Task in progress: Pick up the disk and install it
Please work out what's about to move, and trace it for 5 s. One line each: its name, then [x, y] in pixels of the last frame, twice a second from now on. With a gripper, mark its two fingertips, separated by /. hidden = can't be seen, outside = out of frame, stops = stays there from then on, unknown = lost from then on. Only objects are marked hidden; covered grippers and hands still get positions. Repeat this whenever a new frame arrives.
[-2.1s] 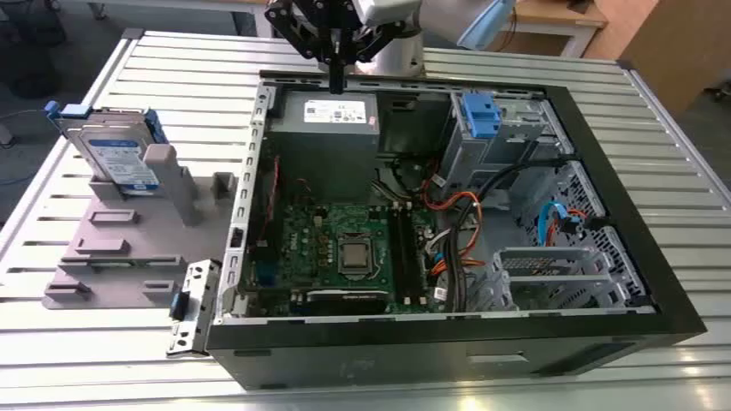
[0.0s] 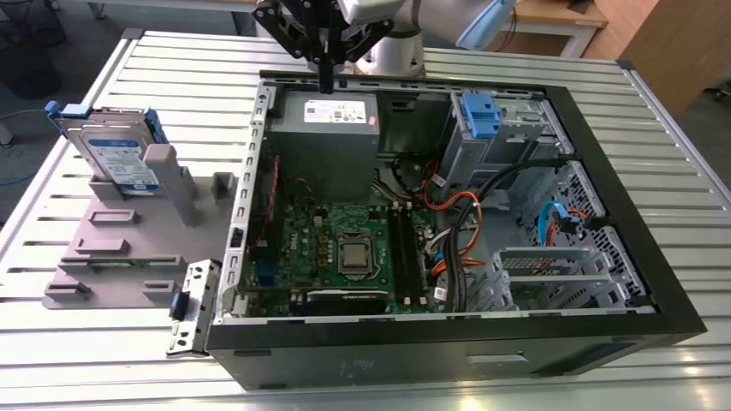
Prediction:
black robot gripper: [323, 92]/[330, 92] [321, 92]/[327, 92] [318, 92]/[325, 92] [315, 92]/[322, 92] [313, 92]/[320, 92] [312, 92]/[318, 92] [310, 92]/[317, 92] [309, 92]/[316, 92] [306, 92]/[313, 92] [303, 92]/[310, 92] [297, 92]/[304, 92]

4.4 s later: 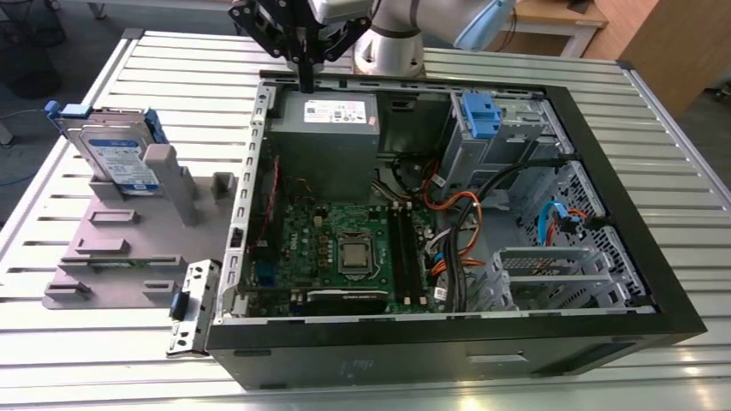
black robot gripper: [304, 92]/[311, 92] [298, 92]/[305, 92] [293, 92]/[300, 92] [288, 92]/[295, 92] [285, 92]/[292, 92] [283, 92]/[290, 92] [281, 92]/[288, 92] [280, 92]/[287, 92] [277, 92]/[284, 92] [273, 92]/[280, 92] [268, 91]/[275, 91]

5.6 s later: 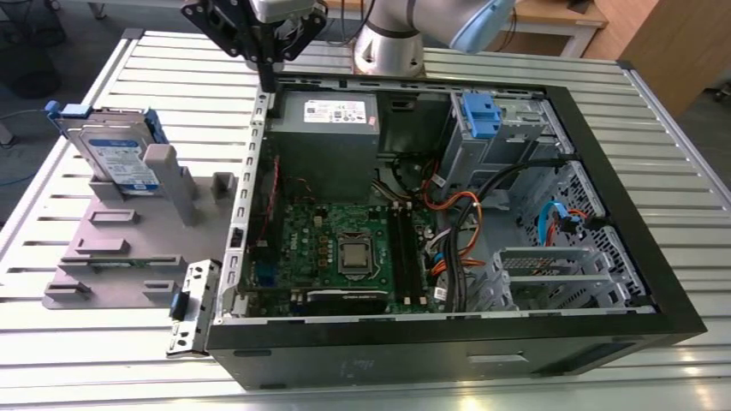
black robot gripper: [266, 91]/[273, 91] [264, 91]/[271, 91] [261, 91]/[268, 91] [259, 91]/[266, 91] [258, 91]/[265, 91] [256, 91]/[264, 91] [254, 91]/[262, 91] [252, 91]/[260, 91] [248, 92]/[255, 92] [244, 93]/[251, 92] [239, 93]/[246, 92]

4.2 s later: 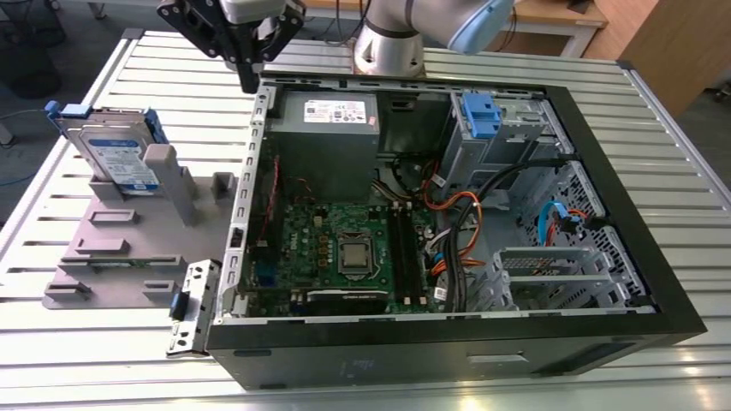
black robot gripper: [247, 92]/[254, 92] [242, 93]/[249, 92] [238, 93]/[244, 92] [233, 94]/[240, 92] [229, 94]/[236, 93] [226, 94]/[234, 94] [225, 95]/[233, 94] [224, 95]/[232, 95] [221, 96]/[229, 96] [215, 98]/[223, 97] [208, 99]/[215, 99]

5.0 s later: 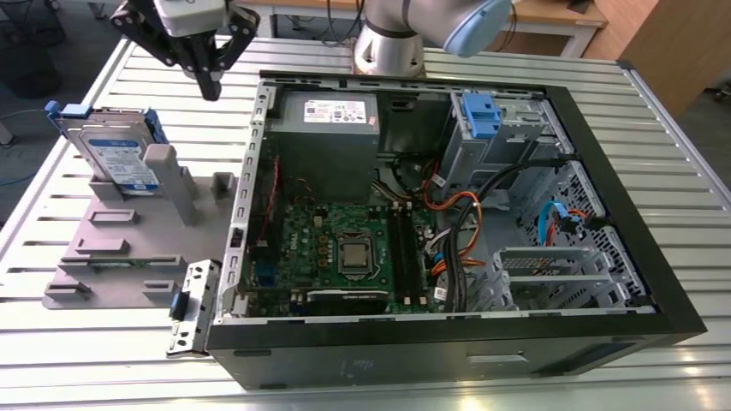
black robot gripper: [208, 99]/[215, 99] [201, 100]/[208, 100] [193, 102]/[200, 101] [186, 103]/[193, 102] [178, 102]/[186, 102] [170, 102]/[177, 102] [161, 104]/[168, 103] [151, 105]/[158, 104] [141, 107]/[149, 105] [132, 108]/[139, 107] [122, 109]/[130, 108]

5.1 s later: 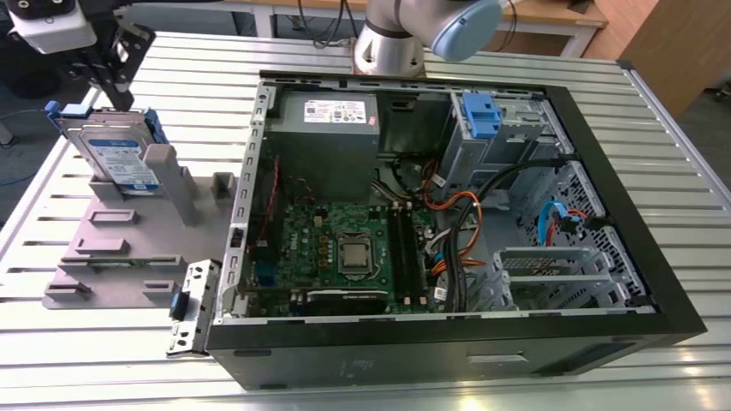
black robot gripper: [120, 110]/[128, 108] [114, 111]/[122, 110] [109, 112]/[117, 111] [103, 113]/[111, 112] [99, 114]/[107, 113] [98, 114]/[105, 113] stops

